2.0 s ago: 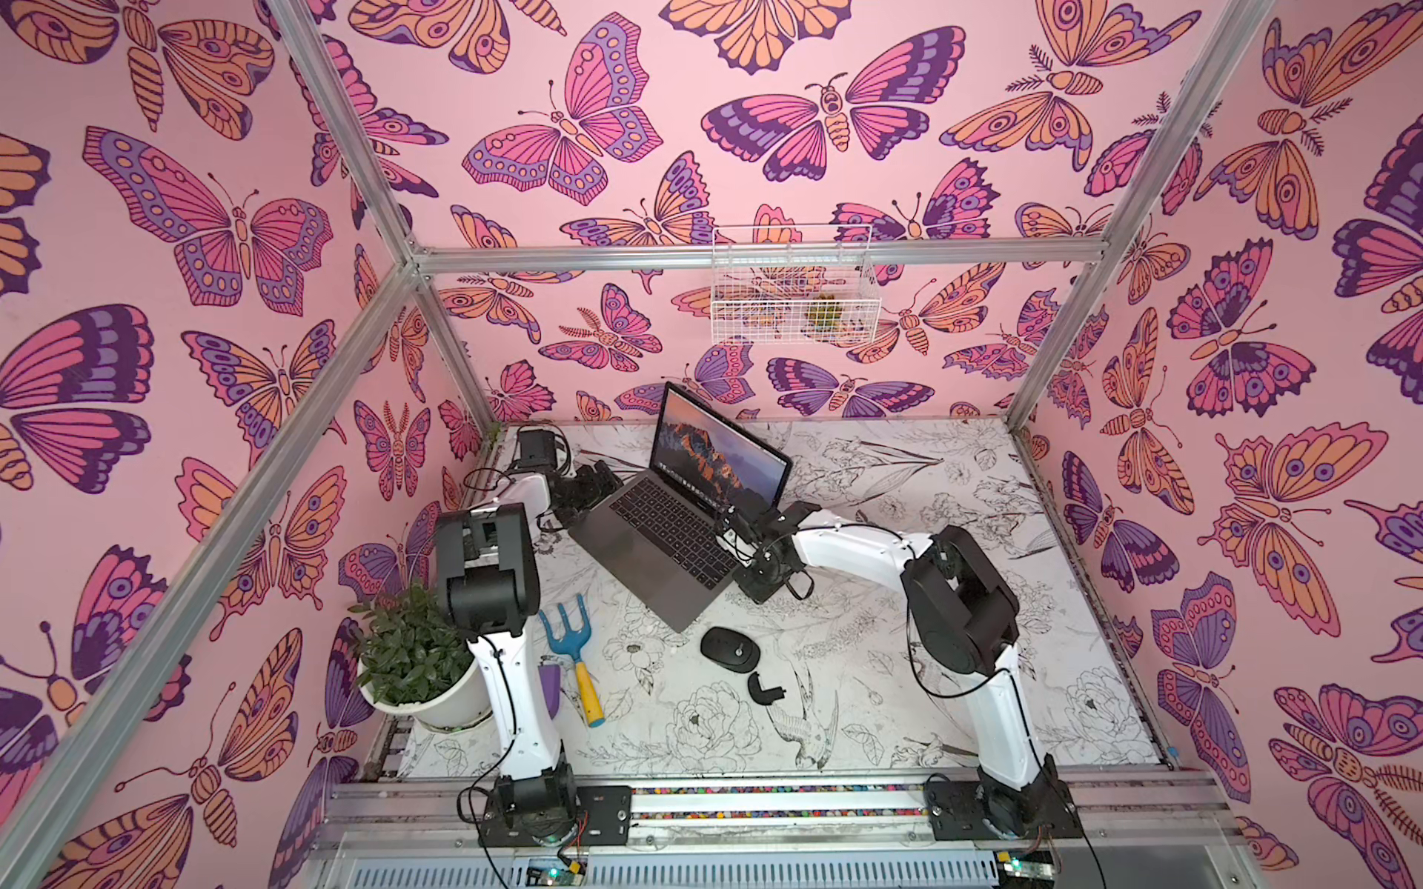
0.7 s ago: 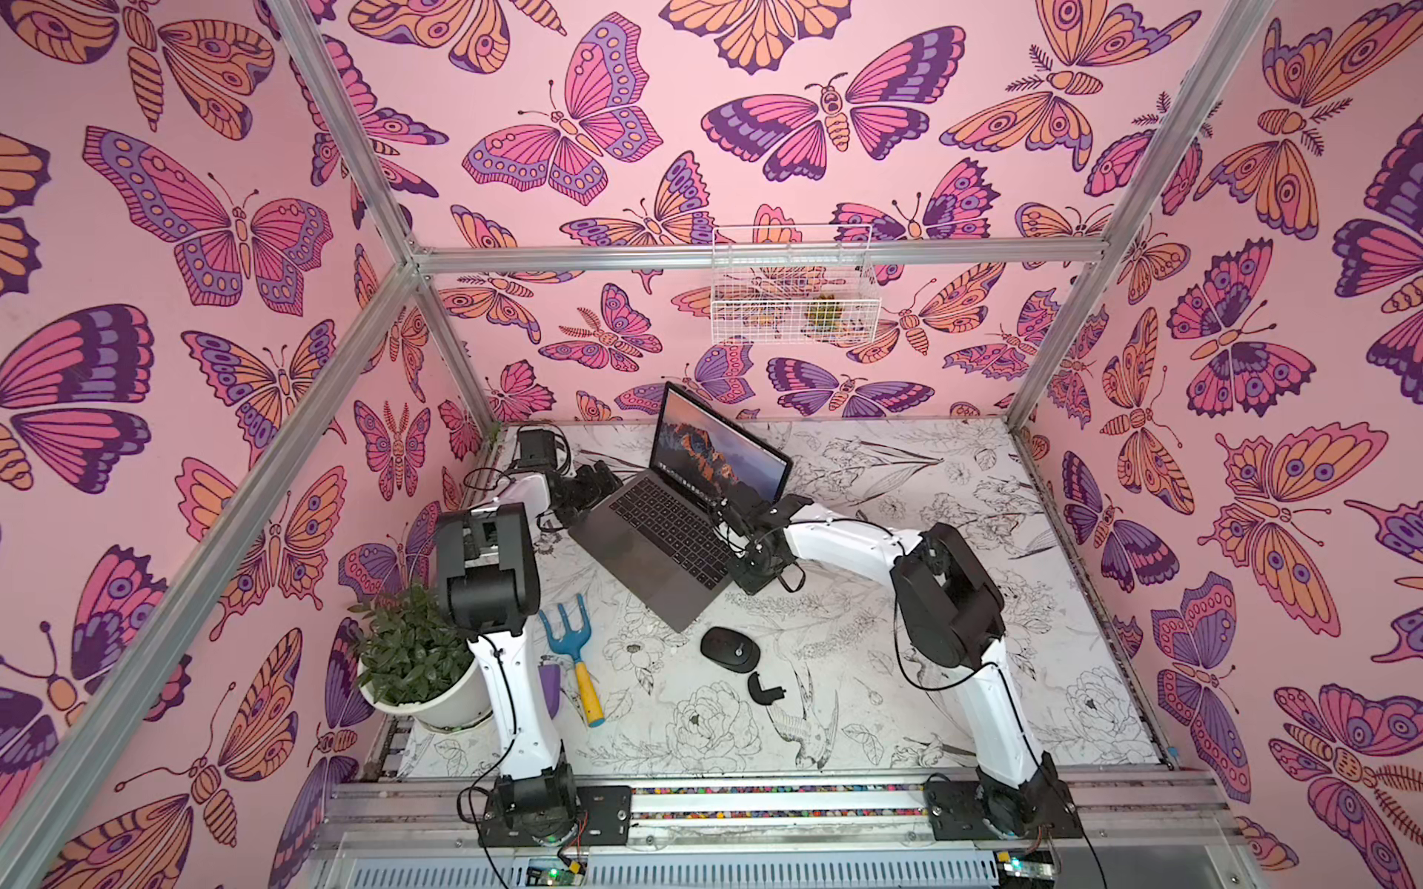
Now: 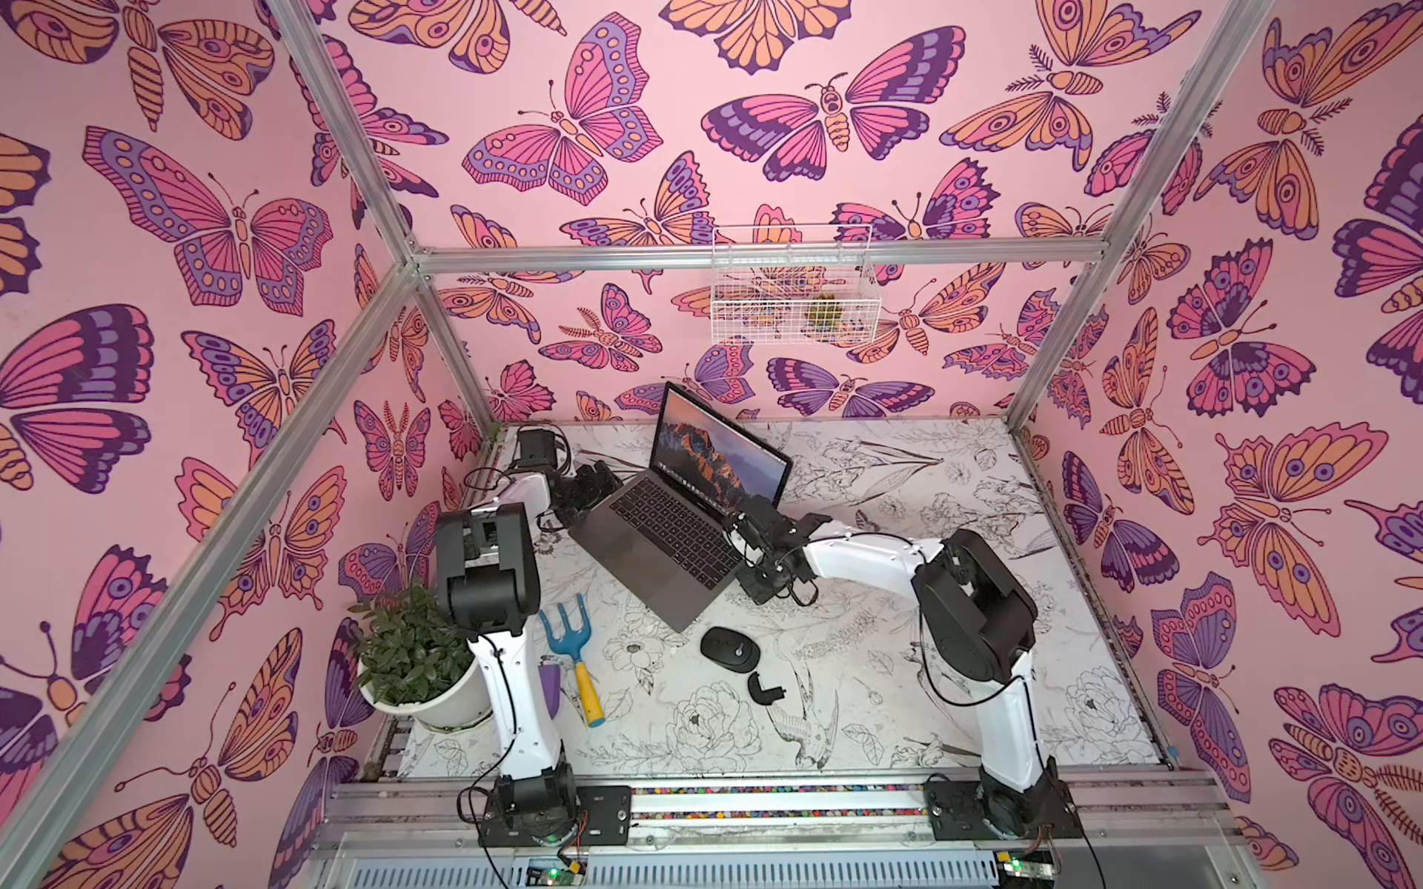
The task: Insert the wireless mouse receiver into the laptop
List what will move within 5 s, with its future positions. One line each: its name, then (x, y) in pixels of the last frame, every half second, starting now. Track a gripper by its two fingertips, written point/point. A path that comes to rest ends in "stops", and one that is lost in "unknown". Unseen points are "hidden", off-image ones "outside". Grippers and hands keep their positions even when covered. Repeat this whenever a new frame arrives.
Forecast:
robot's right gripper: (753, 586)/(758, 582) (749, 584)/(754, 580) (747, 581)/(752, 577) (745, 582)/(750, 577) (744, 573)/(749, 569) (741, 571)/(746, 567) (739, 571)/(747, 566) (747, 579)/(779, 566) (715, 560)/(757, 570) (704, 547)/(744, 562) (737, 512)/(774, 526)

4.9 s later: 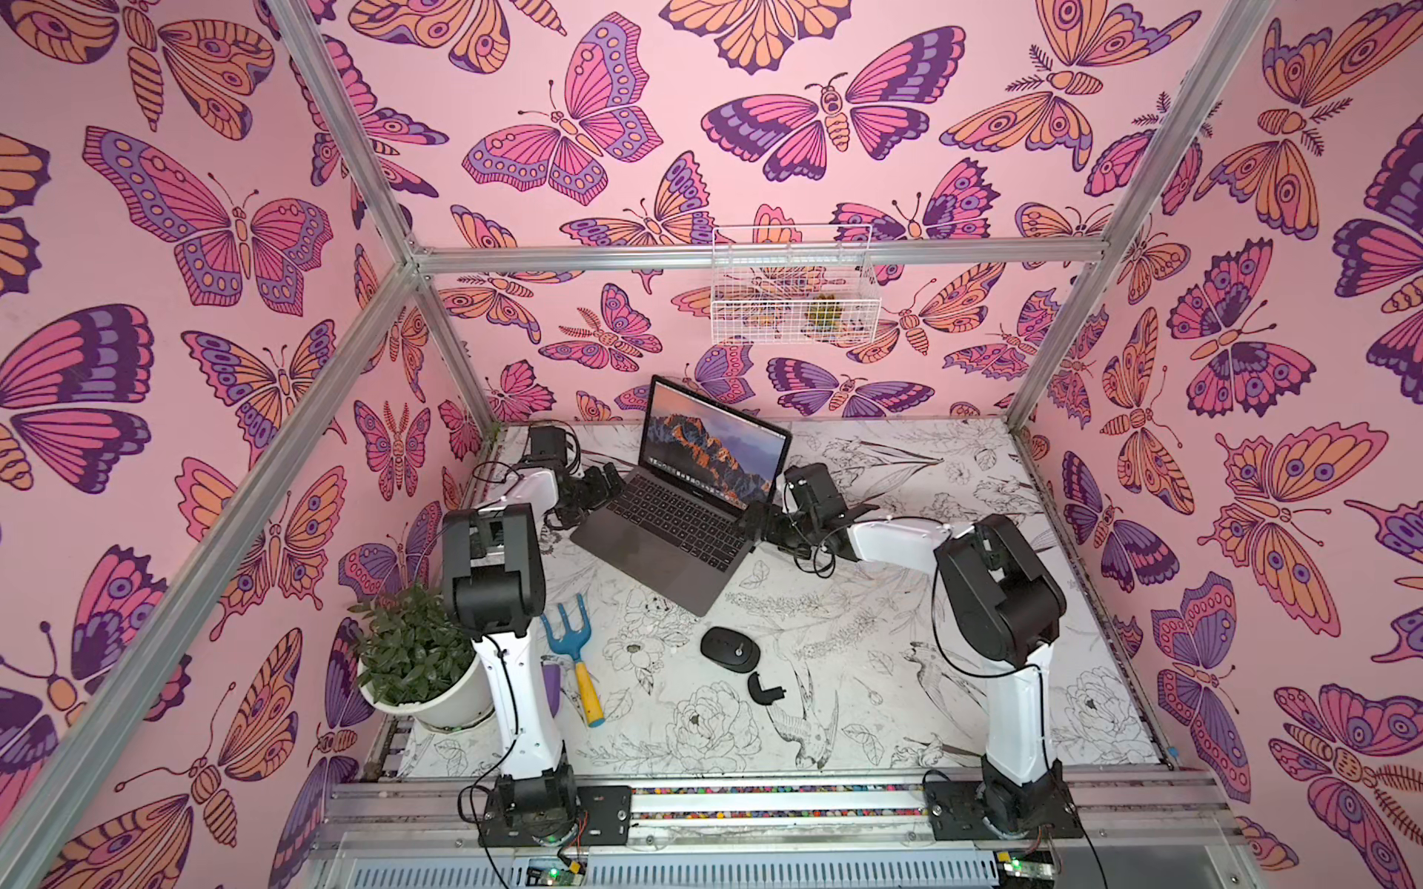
open gray laptop: (683, 498) (696, 493) (717, 492) (738, 491) stops
black wireless mouse: (729, 649) (729, 649) (729, 649) (729, 649) (729, 649) (729, 649) (729, 649) (729, 649) (727, 649) (745, 613) (767, 607)
robot's left gripper: (594, 515)/(632, 490) (610, 537)/(649, 513) (635, 556)/(675, 530) (662, 560)/(703, 536) (665, 556)/(705, 532) (659, 560)/(702, 538) (627, 616)/(676, 593) (609, 630)/(660, 608) (622, 619)/(670, 599) (633, 574)/(680, 563) (735, 558)/(761, 613)
robot's right gripper: (734, 525)/(773, 539) (737, 499)/(774, 510) (791, 532)/(832, 547) (787, 541)/(827, 556) (784, 550)/(824, 563) (778, 562)/(820, 571) (769, 609)/(812, 598) (730, 692)/(754, 645) (728, 671)/(744, 640) (744, 635)/(759, 610) (798, 599)/(813, 584)

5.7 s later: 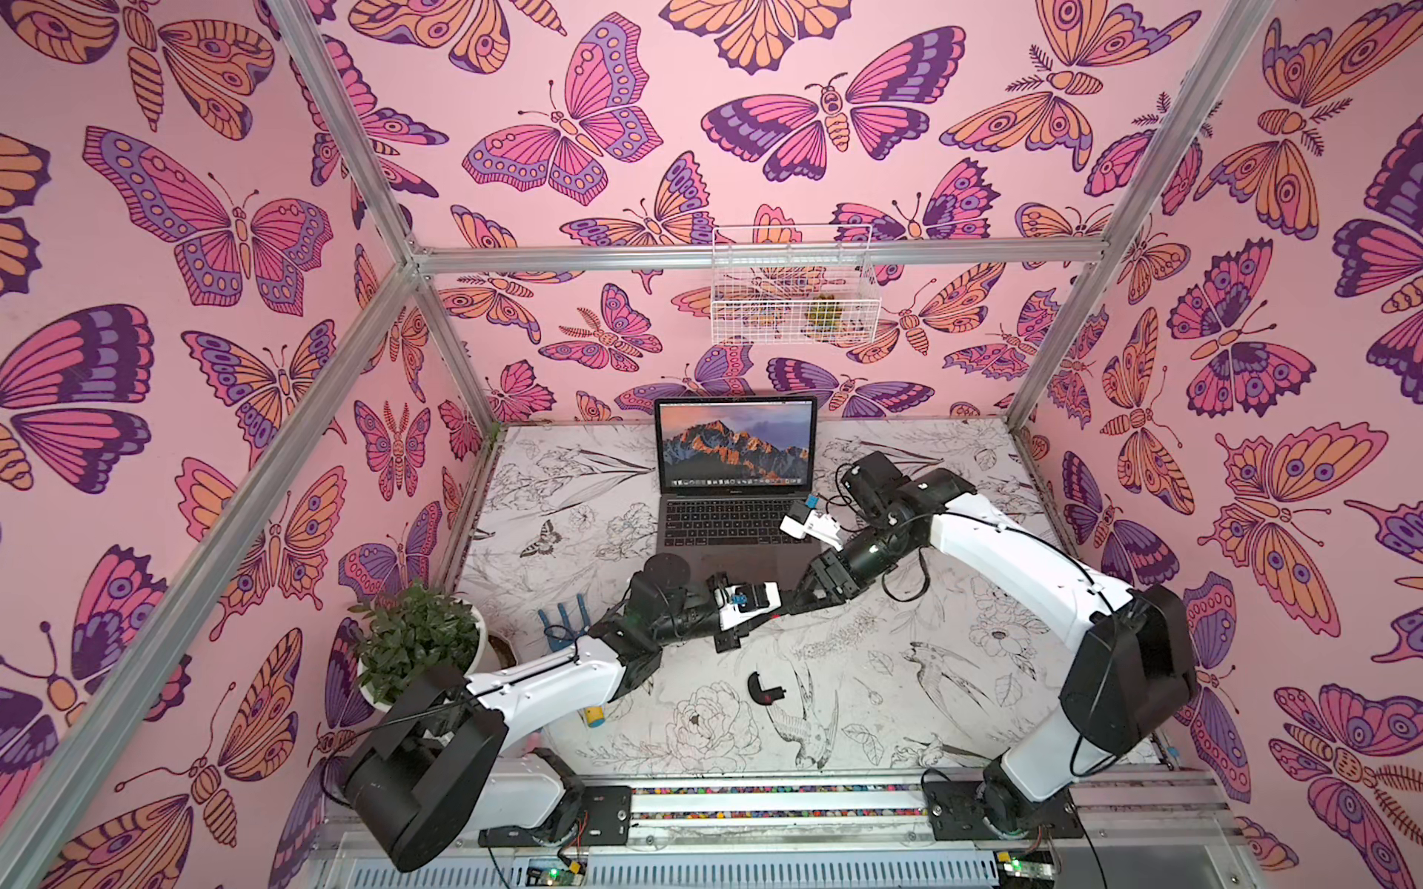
black wireless mouse: (798, 598) (792, 596) (783, 593) (776, 562) (774, 500) (770, 490) (766, 491) (734, 505) (651, 558) (641, 582) (631, 607)
robot's left gripper: (782, 595)/(785, 610) (786, 595)/(789, 609) (785, 598)/(788, 611) (769, 554)/(786, 589) (733, 482)/(755, 483) (737, 463)/(747, 463) (749, 463)/(752, 463) (725, 471)/(730, 468) (640, 541)/(651, 536) (617, 586)/(628, 580) (614, 590)/(625, 584)
robot's right gripper: (788, 610)/(801, 604) (794, 597)/(798, 569) (783, 599)/(784, 579) (771, 562)/(774, 551) (771, 476)/(774, 477) (763, 478)/(765, 480) (761, 479)/(762, 481) (769, 480)/(782, 489) (772, 614)/(815, 610) (745, 710)/(773, 693) (741, 701)/(754, 694)

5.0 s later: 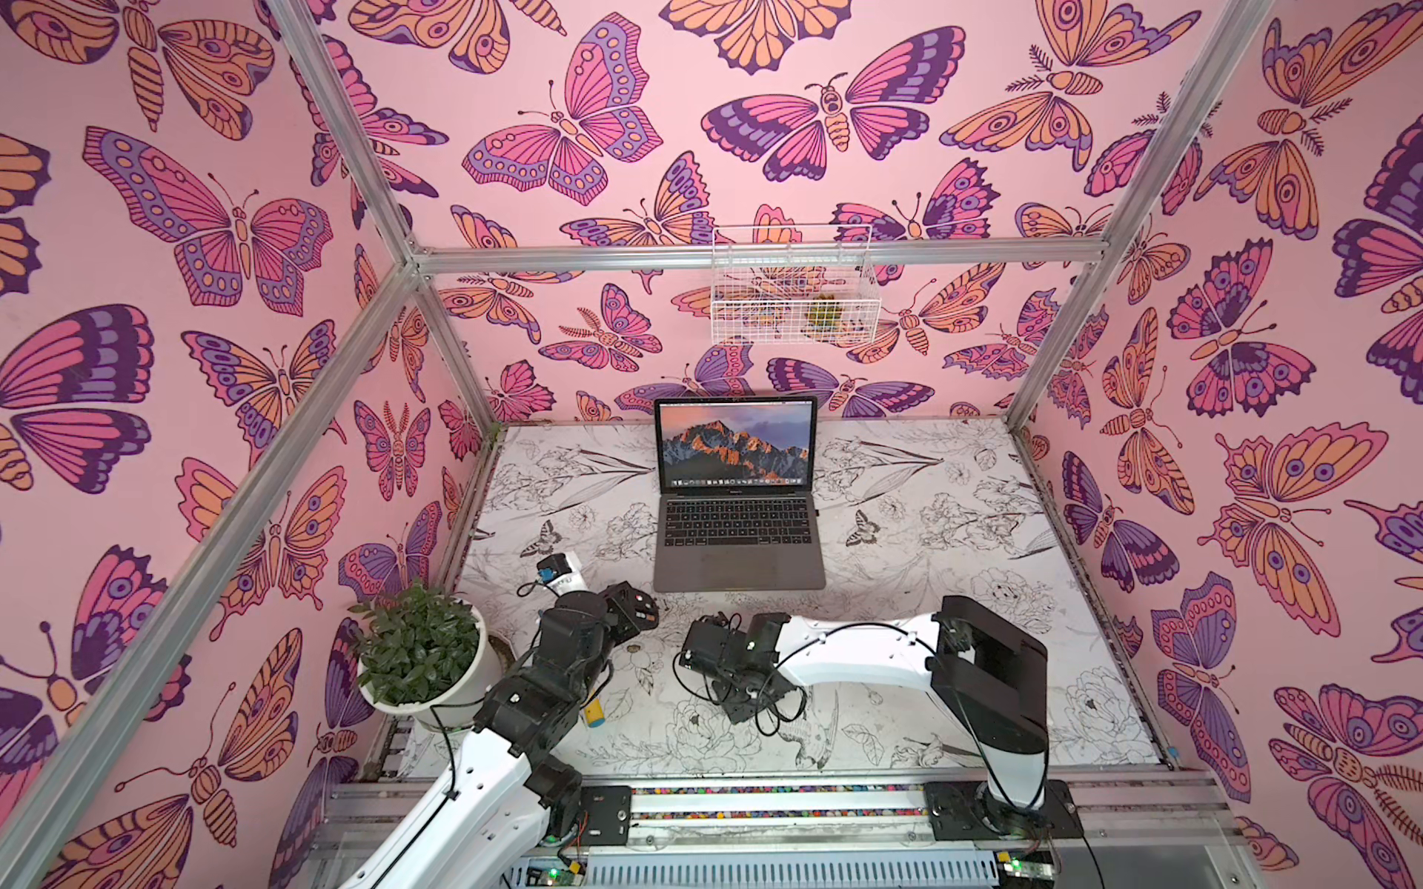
black wireless mouse: (631, 607) (640, 607) (662, 589) (689, 556) (714, 505) (720, 487) (725, 477) stops
black battery cover: hidden hidden hidden (852, 549) (812, 487) (780, 470) (757, 466) stops
robot's left gripper: (614, 590)/(625, 584) (623, 595)/(634, 589) (641, 580)/(651, 575) (677, 539)/(685, 533) (701, 487)/(704, 480) (703, 472)/(703, 465) (707, 464)/(706, 458) (711, 456)/(711, 450) stops
robot's right gripper: (741, 701)/(754, 694) (801, 640)/(803, 640) (865, 597)/(868, 598) (854, 547)/(855, 548) (816, 493)/(816, 494) (790, 466)/(790, 467) (768, 465)/(767, 466) stops

